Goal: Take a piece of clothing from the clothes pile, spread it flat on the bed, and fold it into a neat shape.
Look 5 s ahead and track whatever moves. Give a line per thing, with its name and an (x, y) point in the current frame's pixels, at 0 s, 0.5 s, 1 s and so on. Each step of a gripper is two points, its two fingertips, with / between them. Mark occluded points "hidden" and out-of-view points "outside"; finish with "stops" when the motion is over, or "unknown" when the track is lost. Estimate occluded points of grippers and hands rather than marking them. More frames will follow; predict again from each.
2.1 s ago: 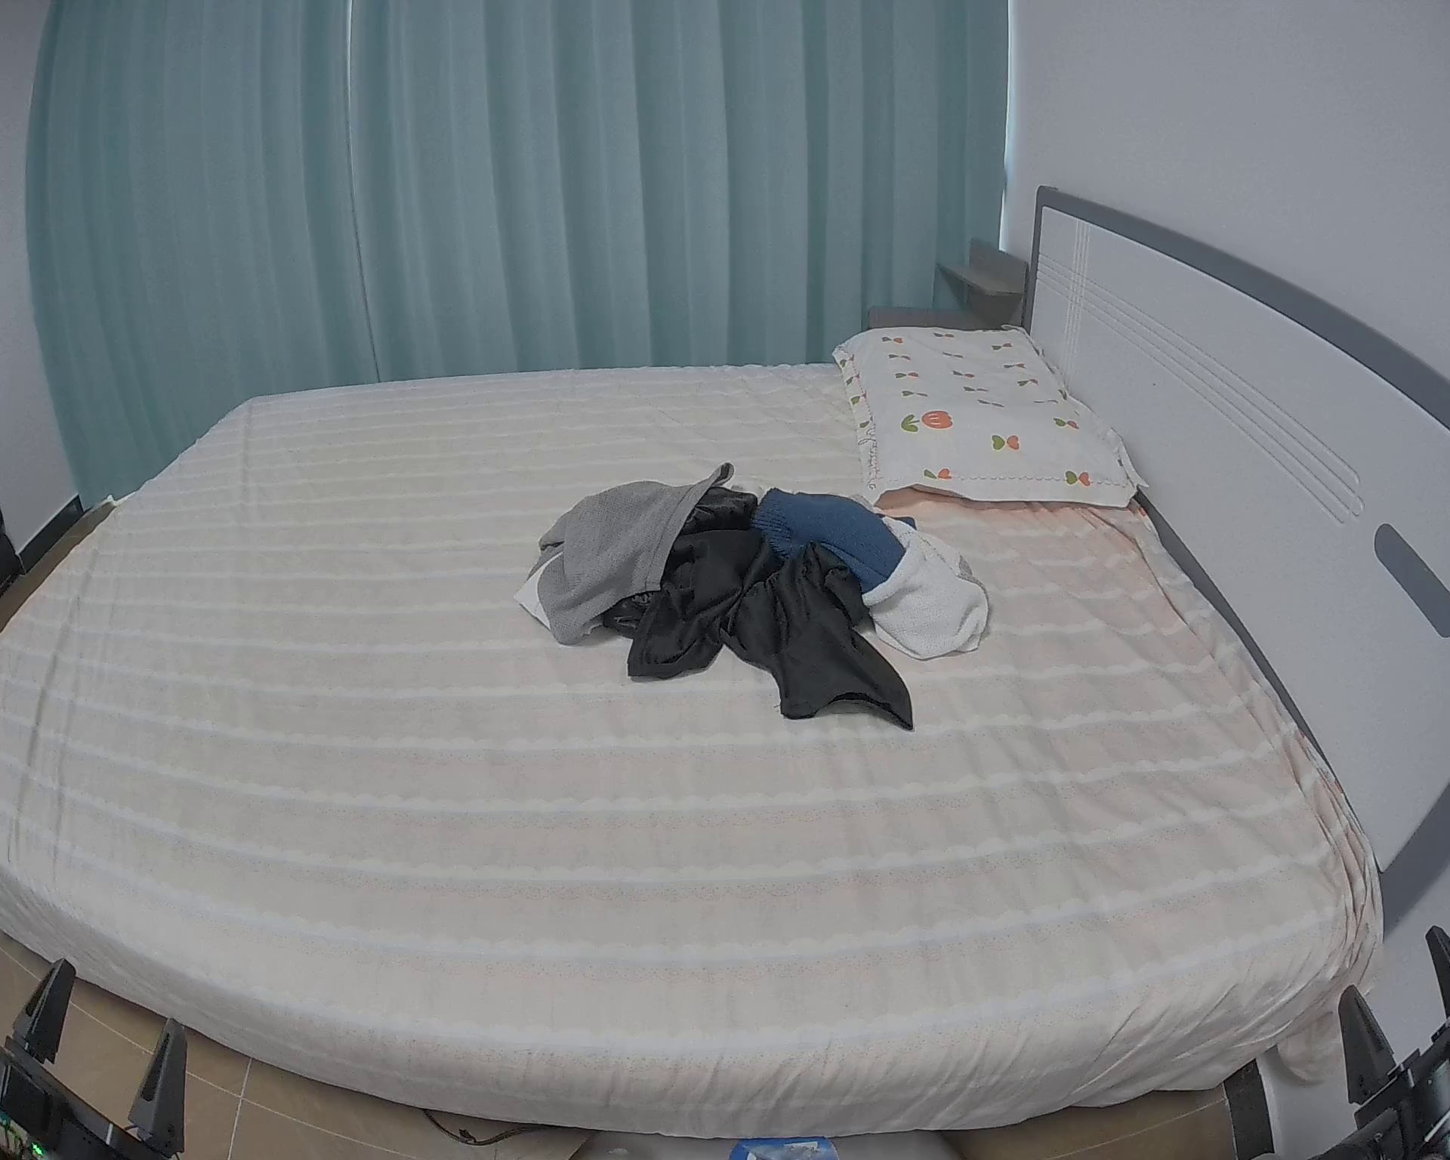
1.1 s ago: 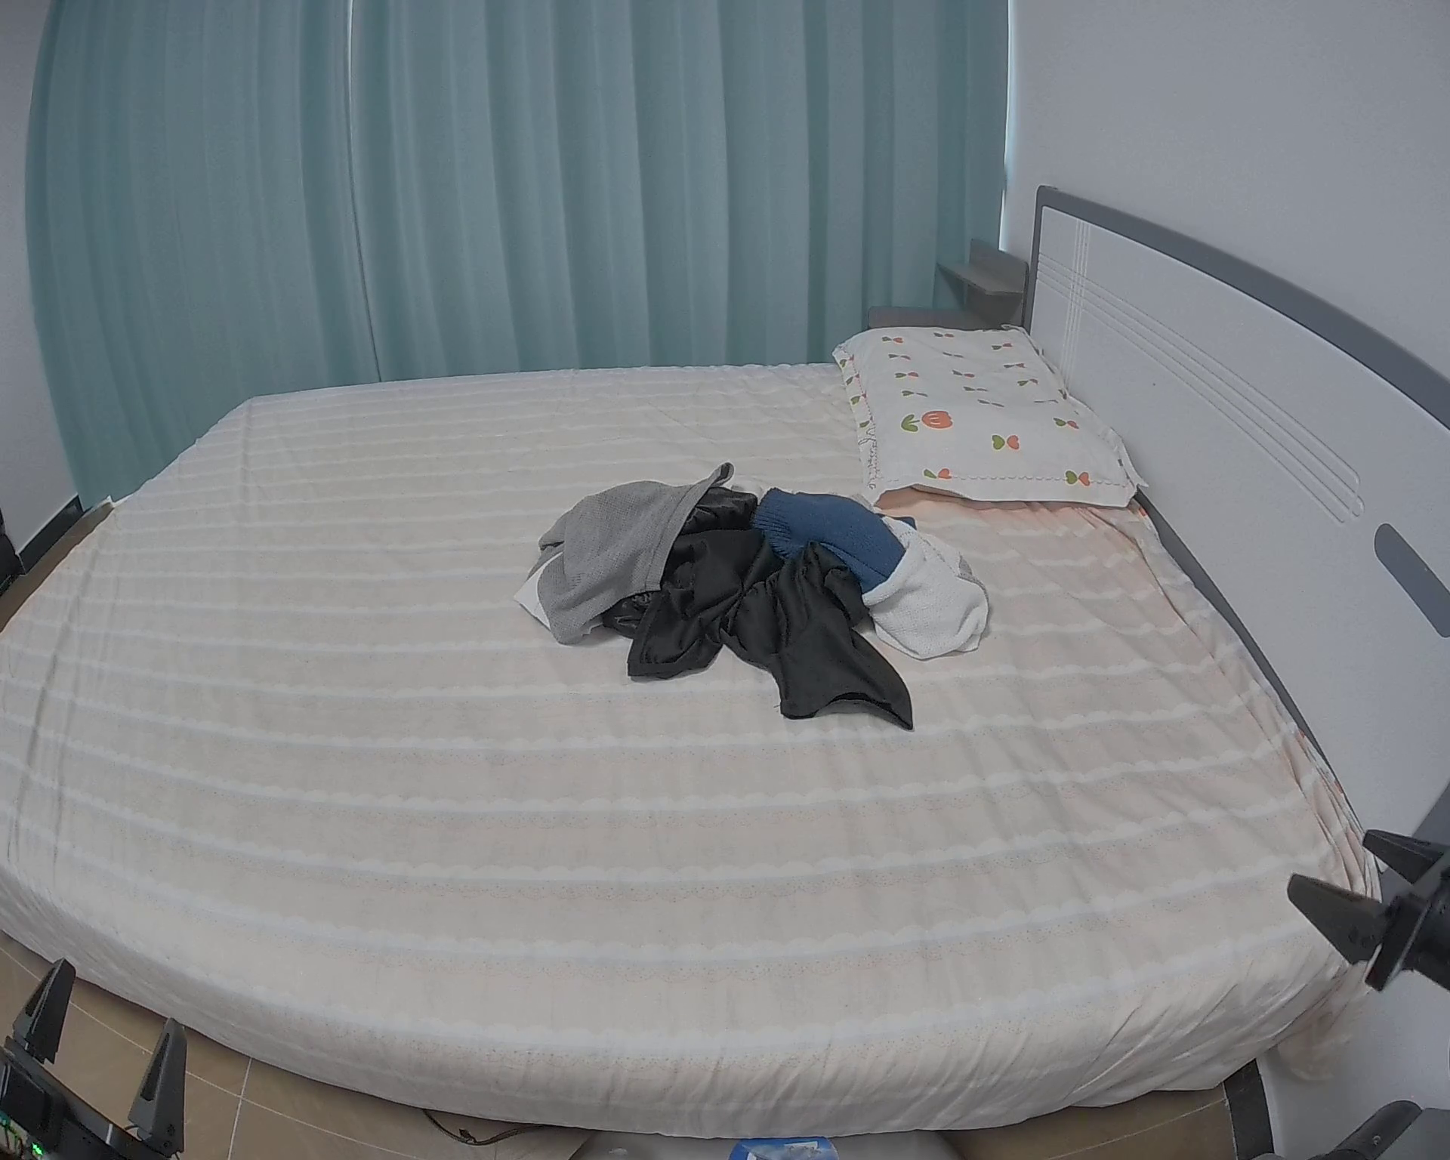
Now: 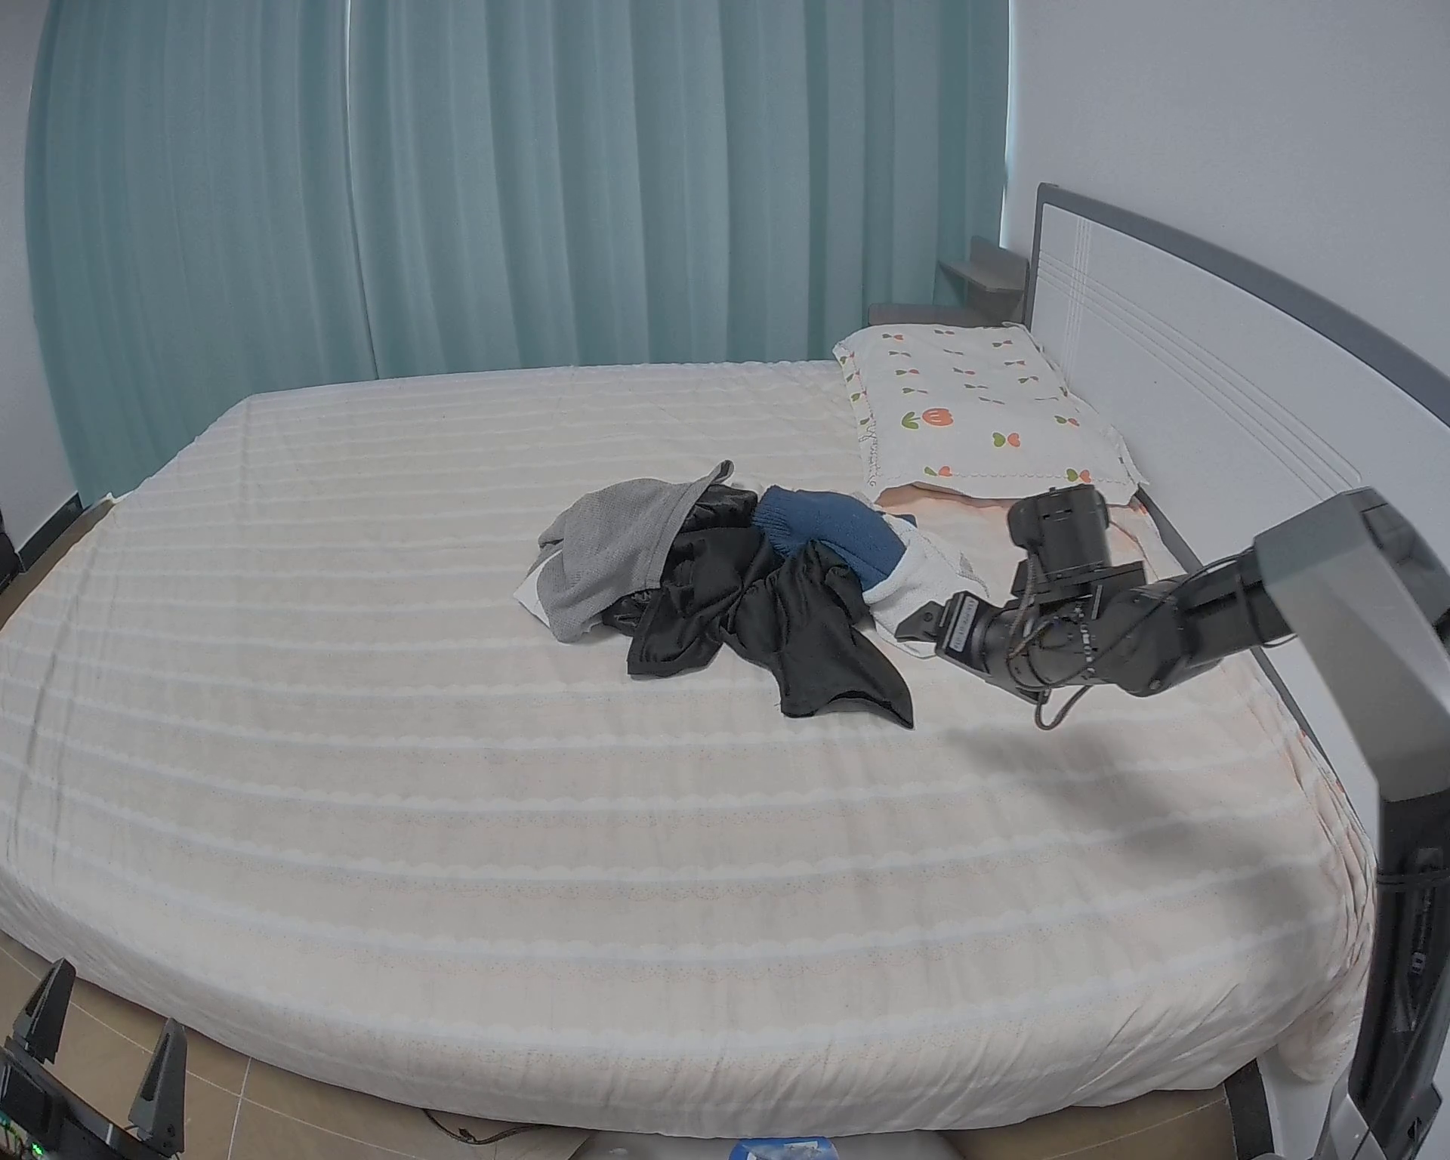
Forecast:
black T-shirt: (766, 619) (766, 619) (766, 619) (768, 619) (793, 635) (846, 675) (898, 715) (924, 740) (911, 743) (898, 747) (904, 734)
robot's left gripper: (72, 966)/(175, 1024) (72, 966)/(175, 1023) (72, 966)/(175, 1024) (72, 966)/(175, 1024) (72, 966)/(175, 1024) (72, 966)/(175, 1024) (72, 965)/(177, 1025) outside/(48, 870) (245, 827)/(342, 881) (485, 854)/(594, 898) (621, 816)/(721, 863)
robot's right gripper: (896, 623)/(979, 667) (837, 683)/(914, 723) (834, 659)/(909, 697) (867, 683)/(871, 685) (869, 689)/(873, 692) (896, 750)/(900, 753) (999, 630)/(1001, 635) (1107, 479)/(1106, 485) (1052, 515)/(1053, 521) (1027, 488)/(1029, 493) (1016, 428)/(1017, 434)

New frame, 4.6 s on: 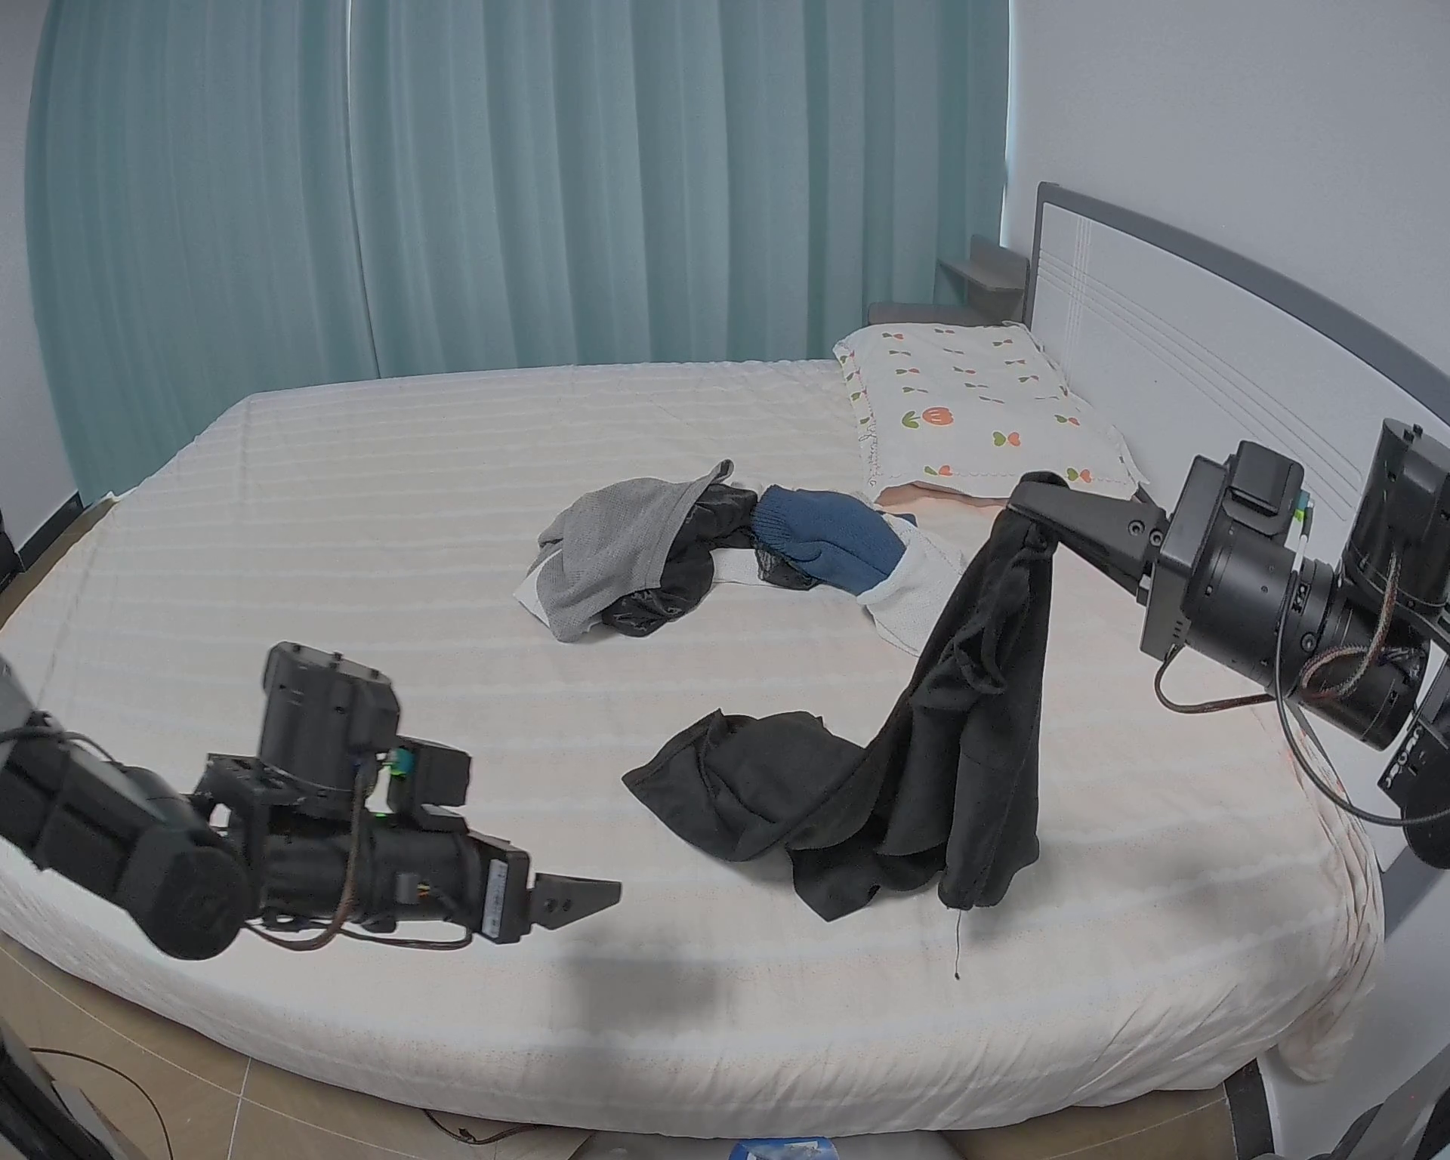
black T-shirt: (895, 748) (906, 731) (916, 720) (908, 737) (873, 728) (836, 720) (825, 797) (818, 793) (814, 782) (835, 776) (857, 764)
robot's left gripper: (525, 845)/(633, 887) (629, 820)/(726, 870) (665, 782)/(758, 822) (700, 796)/(706, 798) (679, 652)/(686, 650) (609, 591)/(616, 586) (596, 708)/(603, 703) (593, 716)/(599, 711) (590, 699)/(596, 693) (578, 677)/(583, 672) (560, 649)/(565, 643)
robot's right gripper: (1027, 467)/(1028, 473) (1018, 420)/(1019, 427) (1039, 399)/(1040, 406) (1032, 441)/(1033, 447) (983, 465)/(985, 470) (1016, 489)/(1019, 493) (993, 617)/(996, 622) (980, 636)/(983, 640) (986, 632)/(990, 637) (1003, 611)/(1006, 616) (1014, 569)/(1017, 574)

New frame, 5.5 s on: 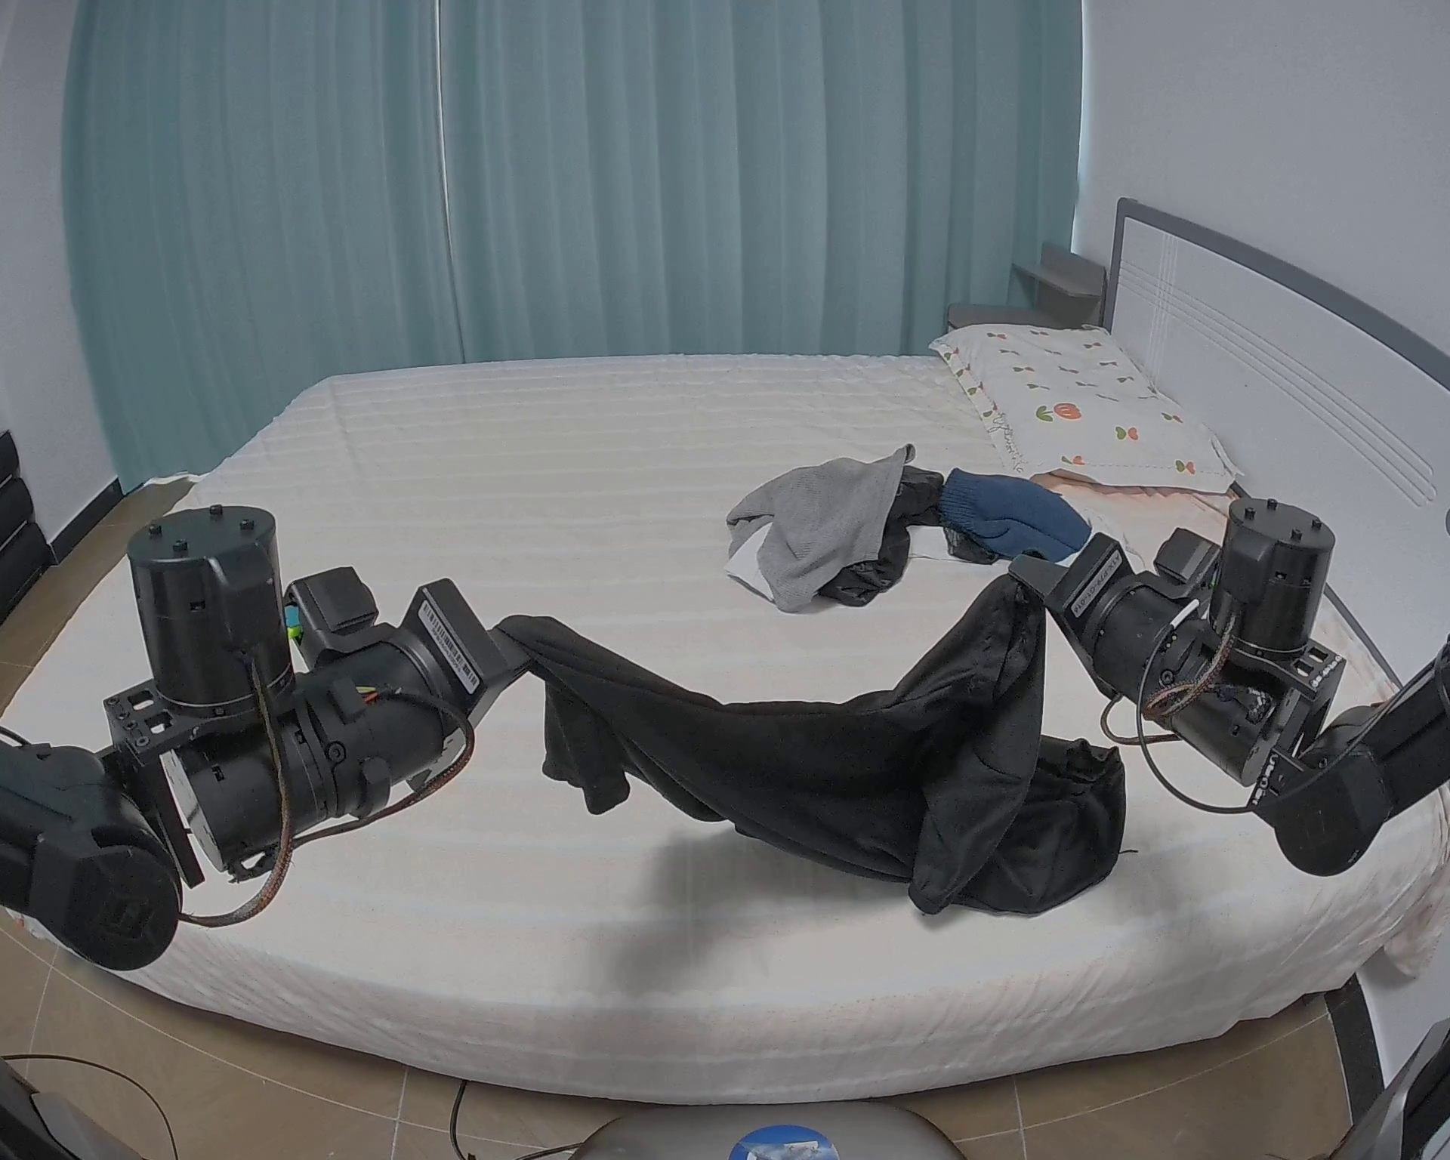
black T-shirt: (861, 766) (863, 769) (863, 776) (858, 795) (847, 816) (825, 757) (790, 651) (778, 670) (769, 760) (761, 817) (754, 838)
robot's left gripper: (551, 641)/(556, 635) (546, 637)/(551, 631) (544, 636)/(548, 630) (518, 663)/(523, 657) (495, 715)/(500, 709) (438, 708)/(444, 703) (384, 423)/(389, 415) (461, 452)/(467, 445) (508, 554)/(513, 549) (539, 630)/(543, 626) (497, 697)/(564, 637)
robot's right gripper: (1024, 552)/(1027, 557) (1033, 547)/(1036, 551) (1032, 553)/(1036, 558) (1048, 576)/(1051, 581) (1096, 632)/(1099, 636) (1207, 534)/(1208, 541) (1275, 188)/(1277, 196) (1136, 267)/(1139, 274) (1043, 401)/(1046, 406) (977, 547)/(980, 551) (946, 586)/(1002, 645)

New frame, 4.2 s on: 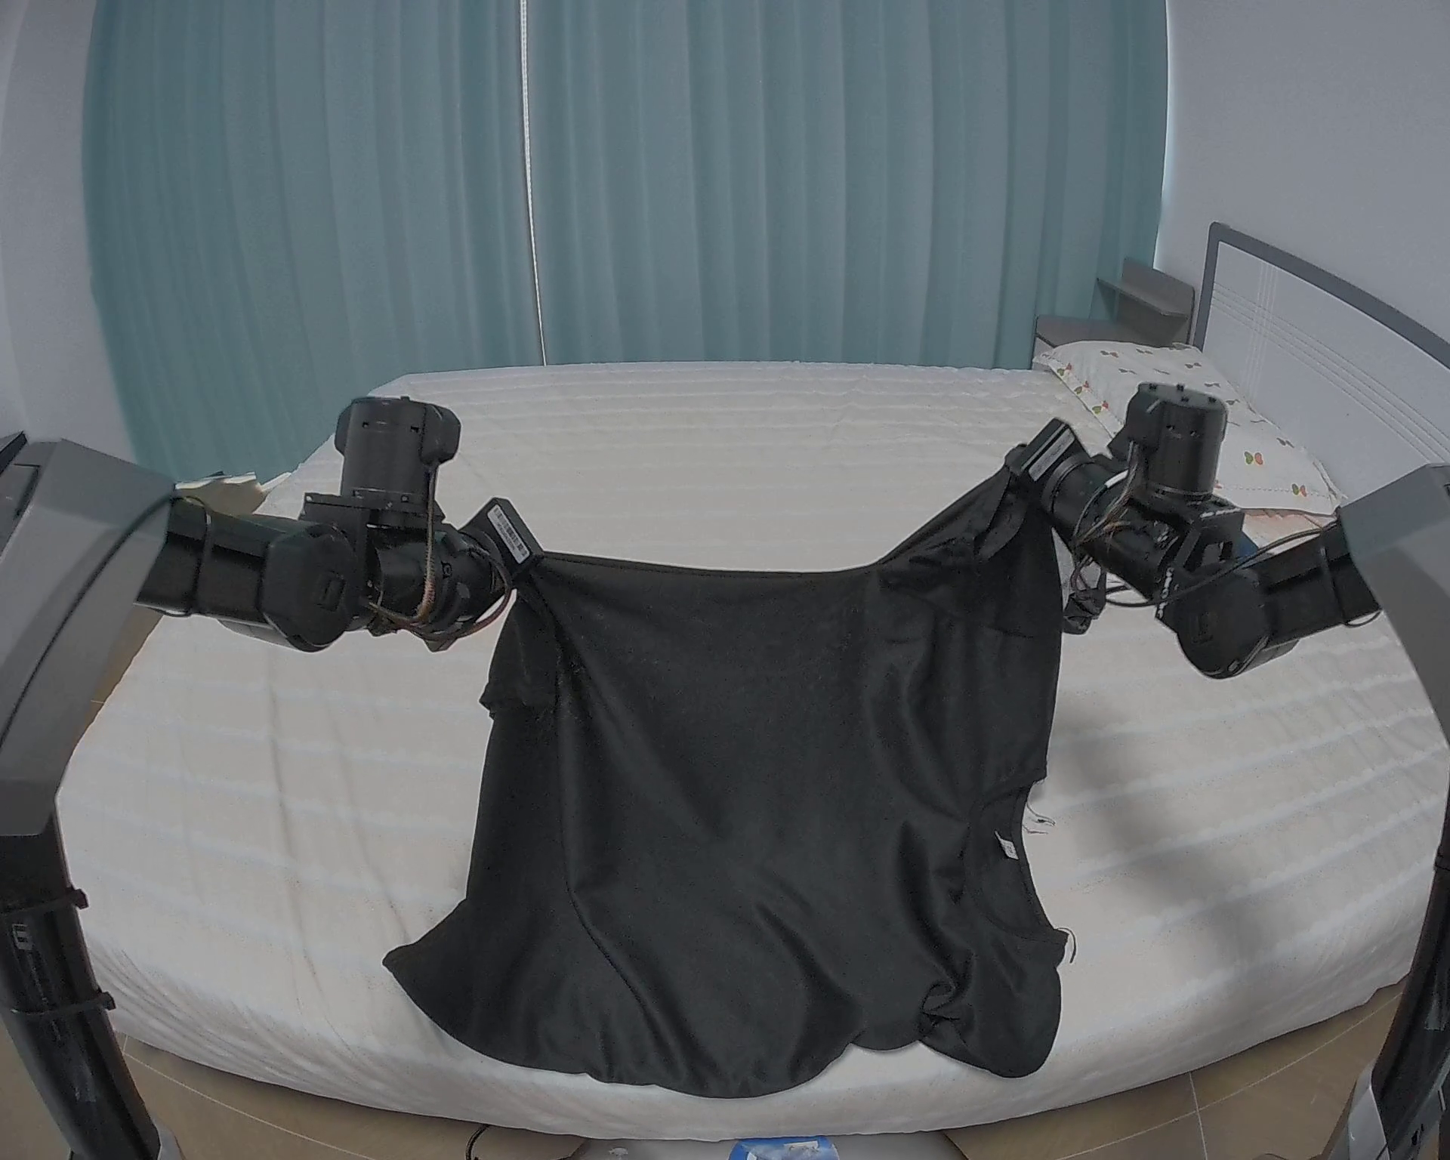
black T-shirt: (766, 804) (758, 825) (751, 846) (745, 865) (743, 870) (743, 870) (731, 863) (714, 855) stops
robot's left gripper: (522, 588)/(527, 584) (544, 651)/(554, 641) (469, 697)/(535, 635) (452, 702)/(515, 633) (465, 738)/(528, 673) (497, 710)/(501, 705) (452, 611)/(456, 607) (414, 628)/(463, 572) (416, 731)/(468, 659) (436, 804)/(479, 720) (430, 823)/(468, 736)
robot's right gripper: (1011, 466)/(1014, 471) (957, 570)/(973, 587) (976, 599)/(1029, 661) (1028, 590)/(1061, 668) (1040, 627)/(1062, 712) (1050, 627)/(1069, 712) (1033, 624)/(1056, 708) (965, 601)/(1000, 682) (896, 628)/(943, 706) (867, 632)/(917, 705) (880, 574)/(927, 632)

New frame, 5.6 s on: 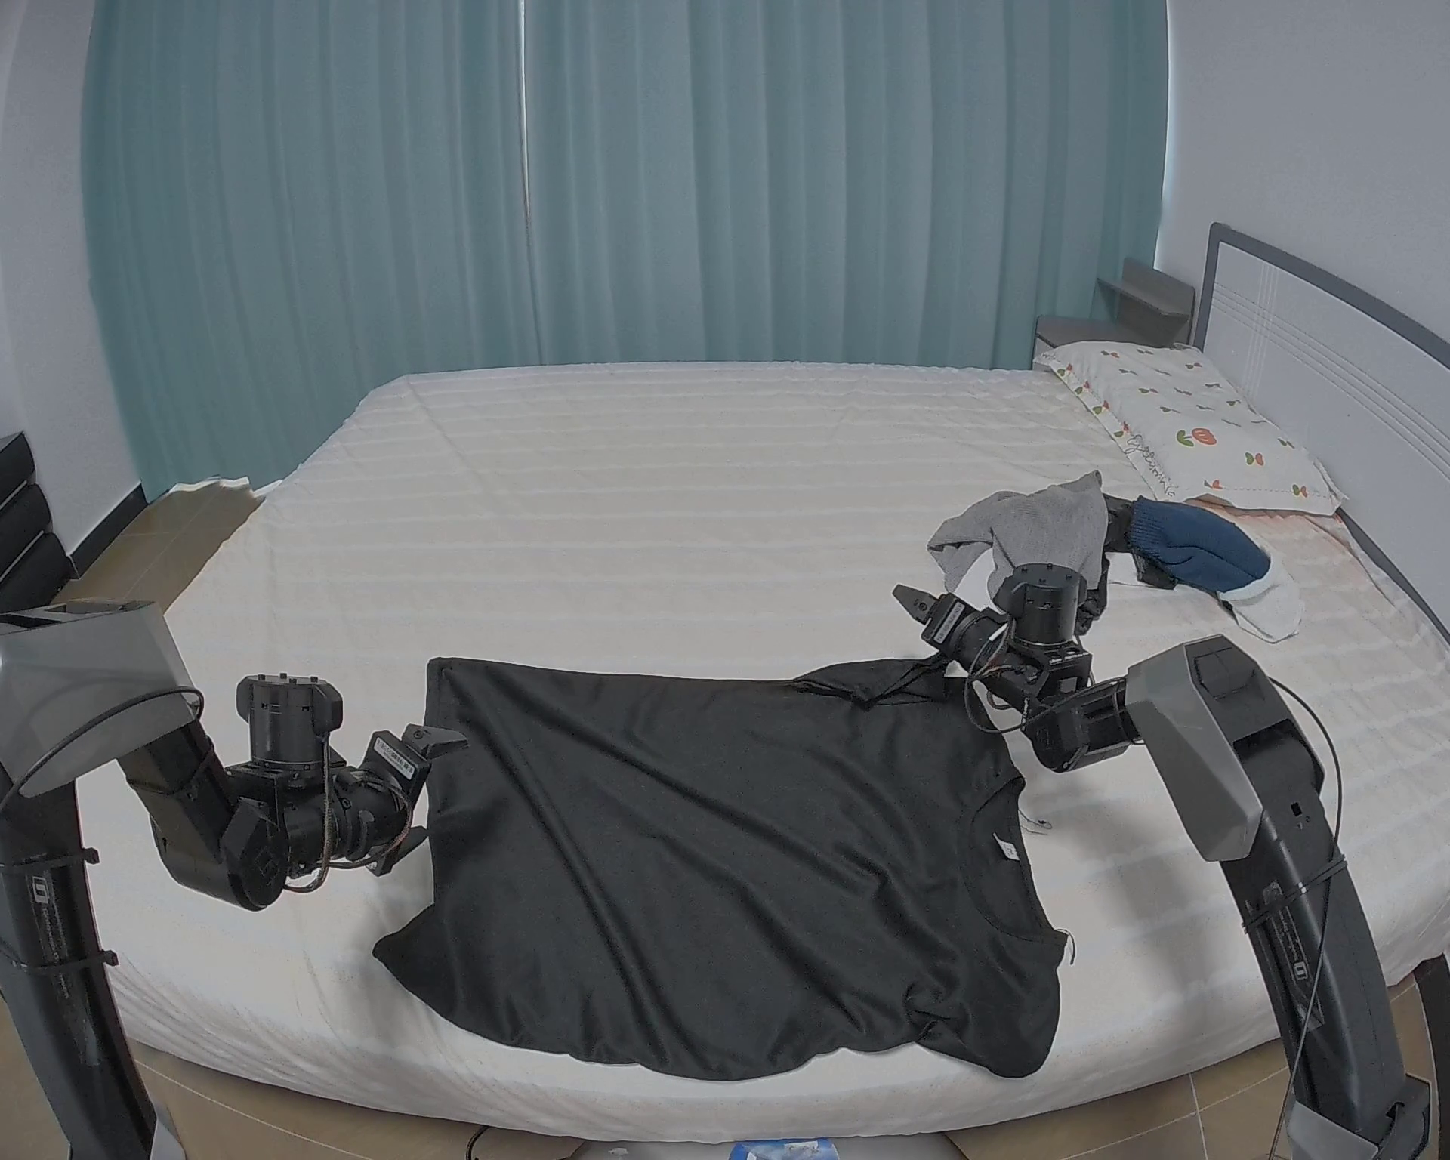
black T-shirt: (718, 859) (718, 859) (719, 858) (731, 842) (735, 839) (734, 845) (734, 845) (739, 802) stops
robot's left gripper: (426, 831)/(462, 745) (426, 834)/(462, 747) (427, 835)/(463, 748) (427, 835)/(463, 748) (427, 833)/(463, 746) (419, 828)/(456, 740) (402, 858)/(440, 767) (401, 902)/(443, 812) (387, 916)/(438, 836) (399, 897)/(431, 851) (388, 910)/(392, 907)
robot's right gripper: (914, 582)/(972, 621) (941, 643)/(995, 682) (957, 667)/(966, 673) (988, 587)/(991, 589) (984, 608)/(994, 614) (971, 627)/(1030, 662) (1004, 682)/(1057, 738) (1030, 772)/(1071, 848) (1038, 774)/(1079, 851) stops

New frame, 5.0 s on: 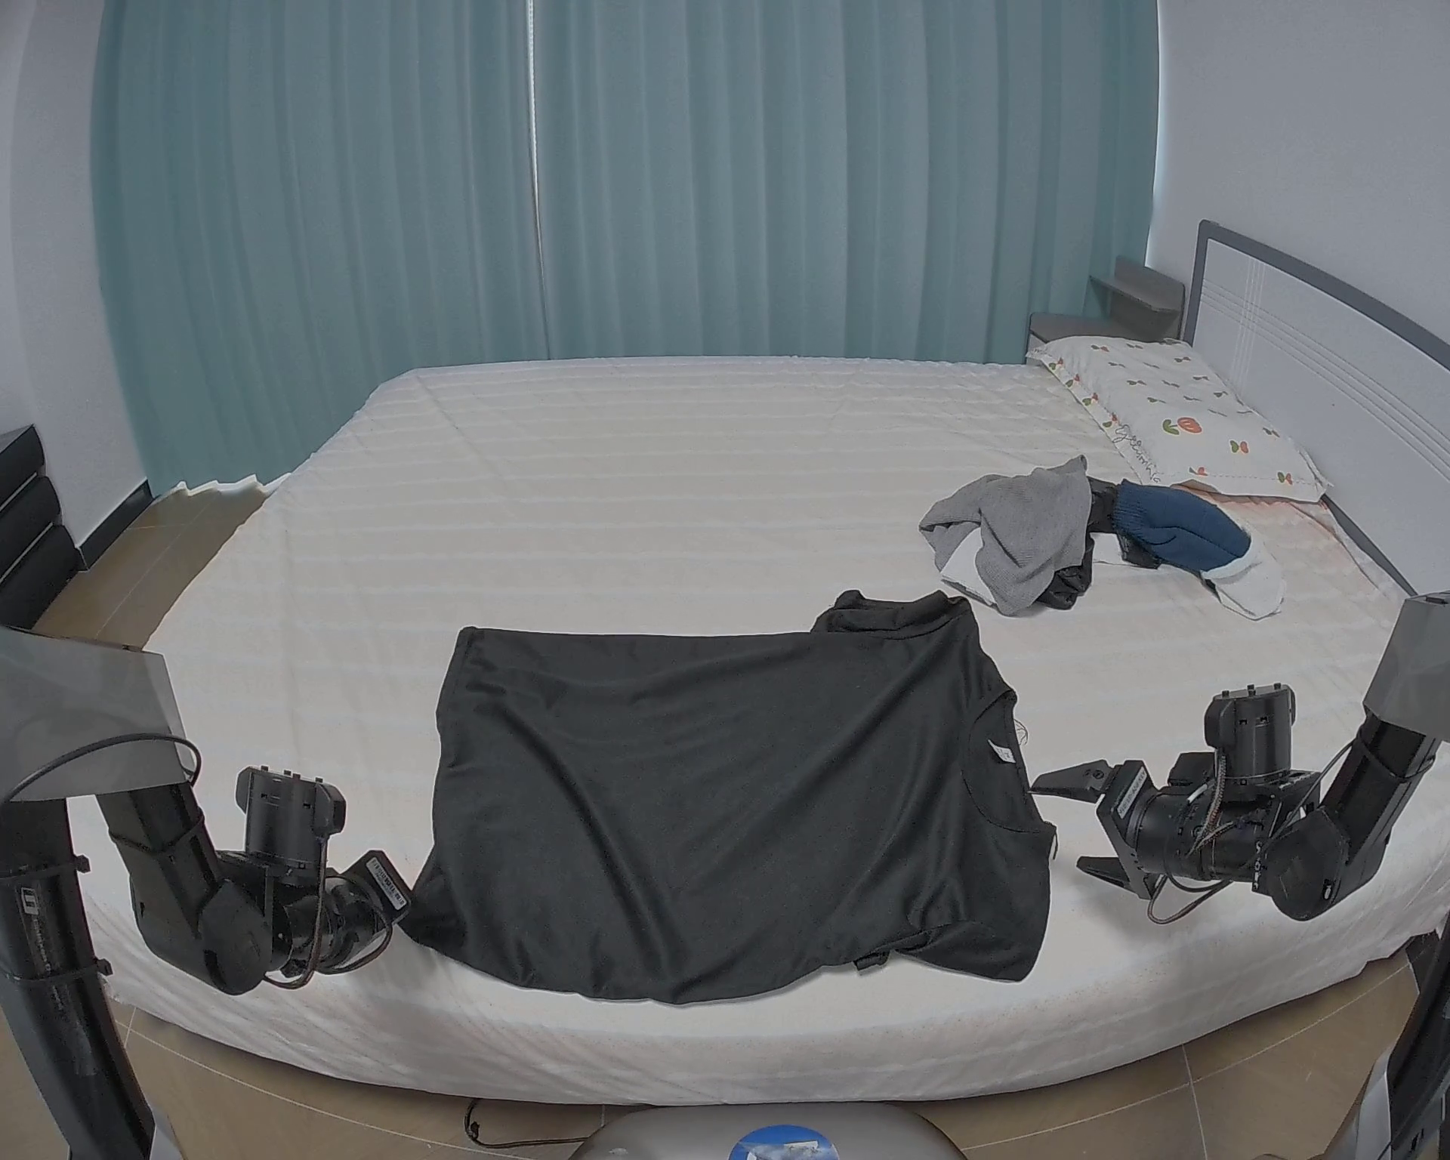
black T-shirt: (739, 800) (731, 804) (728, 791) (726, 775) (722, 754) (718, 744) (716, 743) (716, 743) (716, 743) (739, 775) (757, 834)
robot's left gripper: (388, 910)/(392, 907) (343, 937)/(349, 934) (336, 863)/(340, 859) (328, 811)/(332, 807) (331, 778)/(335, 773) (341, 788)/(344, 782) (343, 793)/(345, 788) (347, 797)/(349, 792) (345, 798)/(348, 793) (340, 848)/(344, 845) (339, 953)/(344, 951)
robot's right gripper: (1038, 778)/(1082, 852) (1027, 813)/(1078, 876) (1004, 844)/(1062, 897) (1017, 788)/(1020, 791) (997, 682)/(999, 685) (961, 641)/(972, 653) (937, 656)/(989, 712) (917, 765)/(977, 816) (937, 814)/(940, 817) (1046, 901)/(1050, 904) (1104, 1025)/(1109, 1026)

